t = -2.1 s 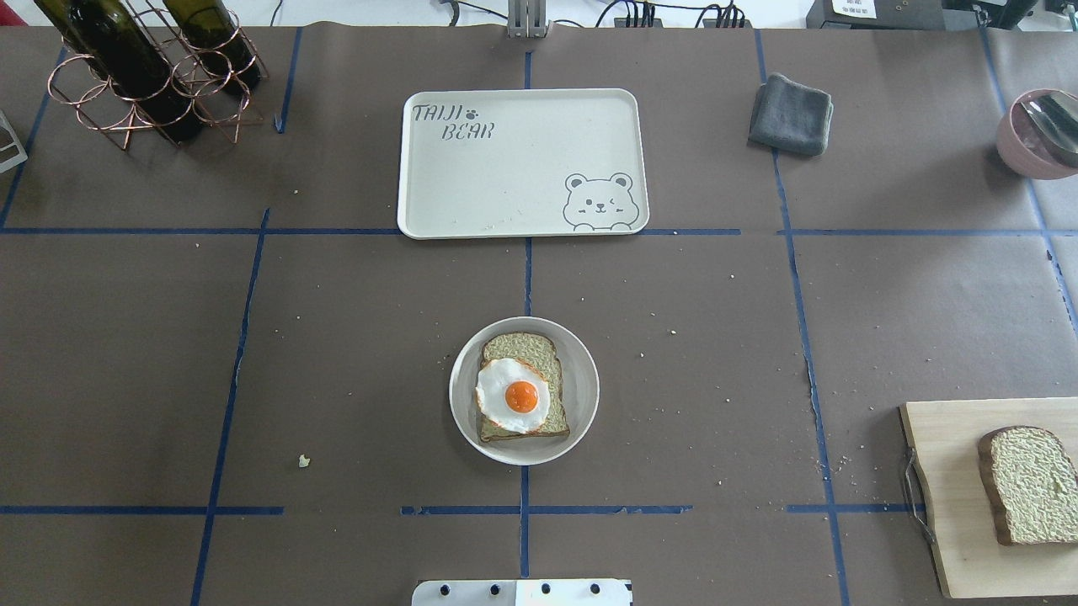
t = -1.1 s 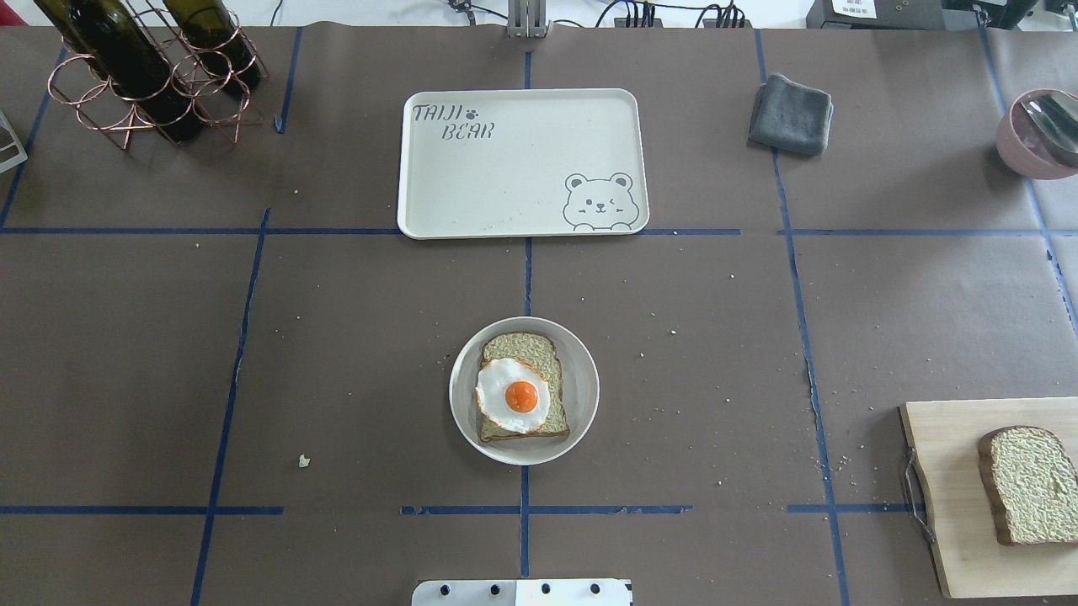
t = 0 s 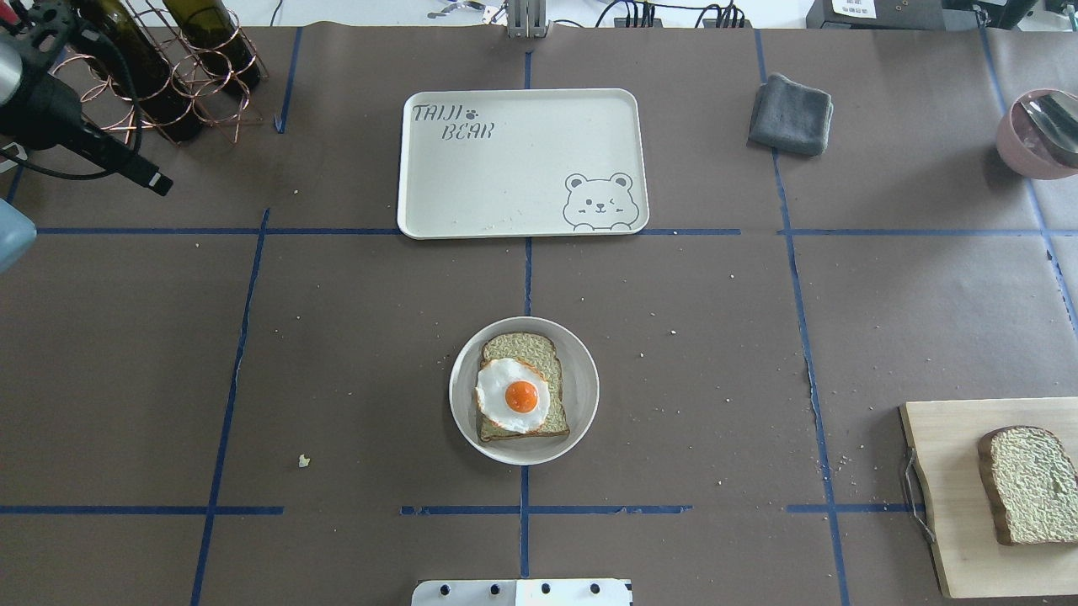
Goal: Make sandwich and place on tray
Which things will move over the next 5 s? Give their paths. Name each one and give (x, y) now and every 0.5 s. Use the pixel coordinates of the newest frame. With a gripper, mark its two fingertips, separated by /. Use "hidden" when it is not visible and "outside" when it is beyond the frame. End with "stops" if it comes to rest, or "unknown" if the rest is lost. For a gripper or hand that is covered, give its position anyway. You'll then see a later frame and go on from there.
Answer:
plain bread slice: (1031, 485) (1031, 485) (1031, 485) (1031, 485) (1031, 485) (1031, 485) (1031, 485) (1031, 485) (1031, 485) (1031, 486) (998, 462)
robot's left gripper: (115, 162)/(161, 190) (190, 190)/(245, 203) (209, 199)/(265, 209) (230, 209)/(287, 214) (251, 222)/(309, 225) stops
robot's right gripper: outside outside outside outside (1055, 457)/outside (1038, 479)/outside (1054, 493)/outside (1054, 496)/outside (1055, 497)/outside (1057, 493)/(1067, 493) (1030, 470)/(1039, 469)

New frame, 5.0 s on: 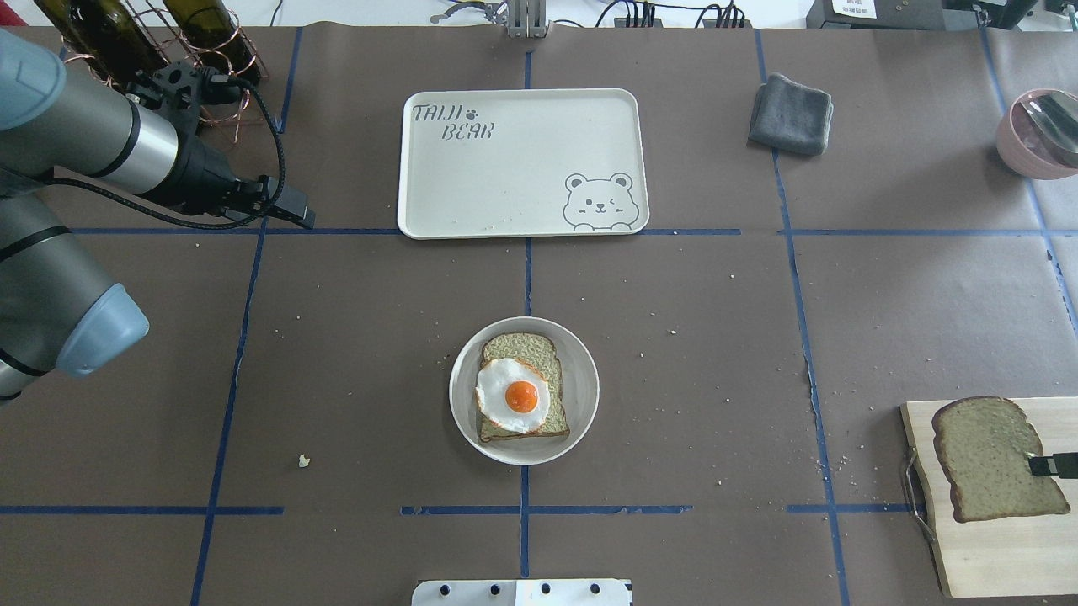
plain bread slice: (995, 460) (926, 380) (763, 316) (593, 330) (559, 354) (525, 379) (515, 387) stops
robot's left gripper: (253, 219)/(310, 223) (252, 222)/(310, 226) (251, 224)/(309, 227) (248, 226)/(305, 230) (247, 226)/(305, 230) (247, 227)/(305, 230) (256, 229)/(314, 231) (320, 272)/(379, 269) (391, 353)/(444, 345) (433, 398)/(465, 394) (444, 409)/(469, 406)
robot's right gripper: (1028, 466)/(1035, 465) (967, 392)/(970, 392) (786, 307)/(790, 308) (613, 352)/(617, 352) (560, 396)/(564, 396) (549, 400)/(553, 400) (533, 383)/(569, 387) (571, 321)/(636, 334) (658, 282)/(729, 283) (725, 253)/(796, 251) (744, 246)/(815, 244)

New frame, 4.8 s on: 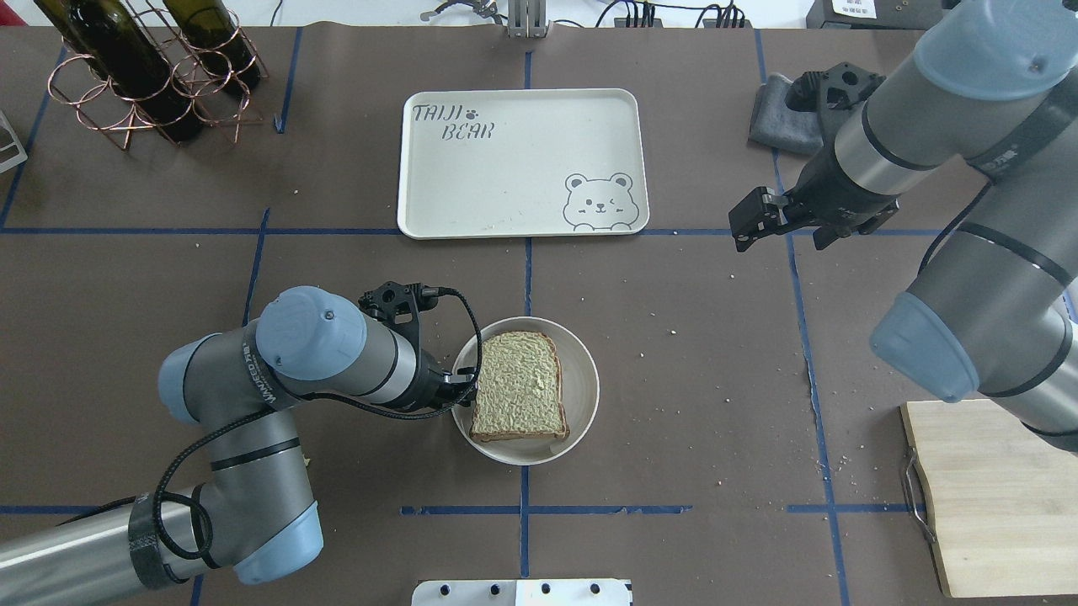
plain bread slice: (517, 385) (517, 385) (524, 386) (539, 364) (528, 267) (524, 186) (521, 133) stops
round white plate: (524, 391) (524, 391) (531, 393) (543, 370) (536, 279) (530, 201) (526, 146) stops
bread slice with fried egg: (522, 389) (522, 389) (528, 391) (541, 370) (531, 283) (529, 204) (526, 150) stops
robot's left gripper: (441, 404)/(468, 401) (450, 411)/(471, 409) (464, 408)/(468, 407) (474, 384)/(478, 383) (463, 311)/(466, 309) (485, 238)/(488, 236) (495, 196)/(496, 192) (493, 187)/(494, 183) (481, 201)/(494, 175) (416, 225)/(456, 183) (314, 194)/(373, 175)
robot's right gripper: (738, 247)/(809, 245) (749, 243)/(820, 241) (763, 239)/(834, 238) (815, 231)/(885, 227) (925, 228)/(994, 216) (1042, 221)/outside outside outside outside outside outside

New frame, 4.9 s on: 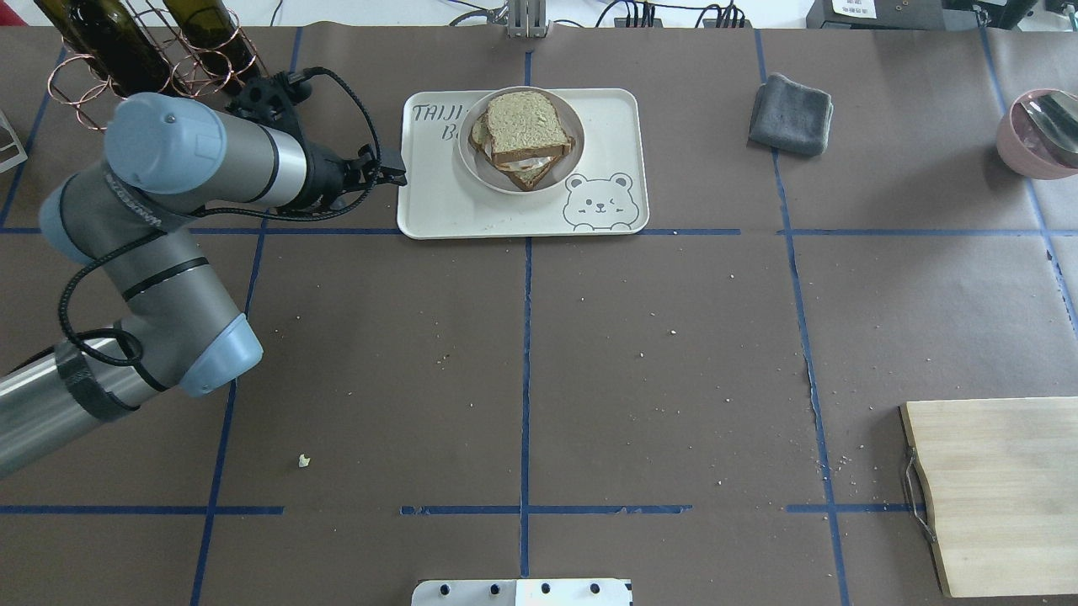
robot's left gripper: (340, 203)/(396, 179) (149, 134)/(218, 138) outside outside outside outside outside outside outside stops

